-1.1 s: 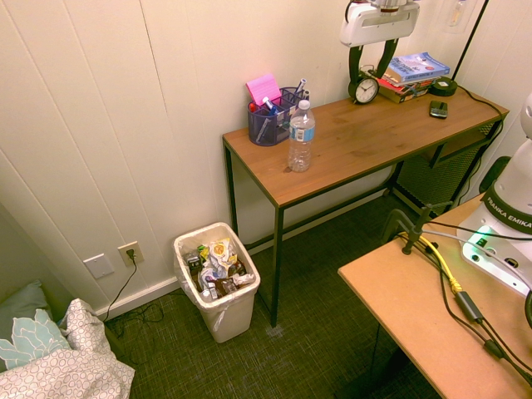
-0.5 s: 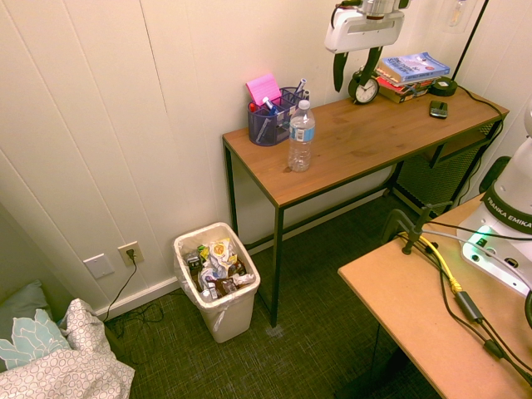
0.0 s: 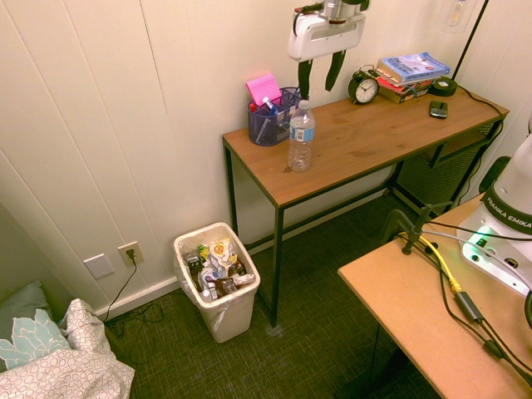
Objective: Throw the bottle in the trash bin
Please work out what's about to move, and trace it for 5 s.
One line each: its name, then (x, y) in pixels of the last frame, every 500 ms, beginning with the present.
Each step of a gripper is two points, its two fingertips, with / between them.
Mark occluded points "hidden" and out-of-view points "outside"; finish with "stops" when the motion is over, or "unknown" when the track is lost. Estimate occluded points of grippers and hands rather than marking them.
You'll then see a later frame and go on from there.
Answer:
clear plastic water bottle: (301, 137) (301, 137) (301, 137) (301, 137) (303, 136) (300, 130) (272, 119) (230, 126) (225, 148) (219, 170) (216, 199)
robot gripper: (304, 100)/(327, 91) (294, 122)/(317, 112) (293, 137)/(316, 124) (295, 135)/(316, 122) (298, 133)/(313, 121) (297, 126)/(310, 115) (269, 115)/(282, 103) (225, 120)/(240, 109) (218, 141)/(234, 130) (212, 161)/(229, 151) (210, 165)/(229, 155)

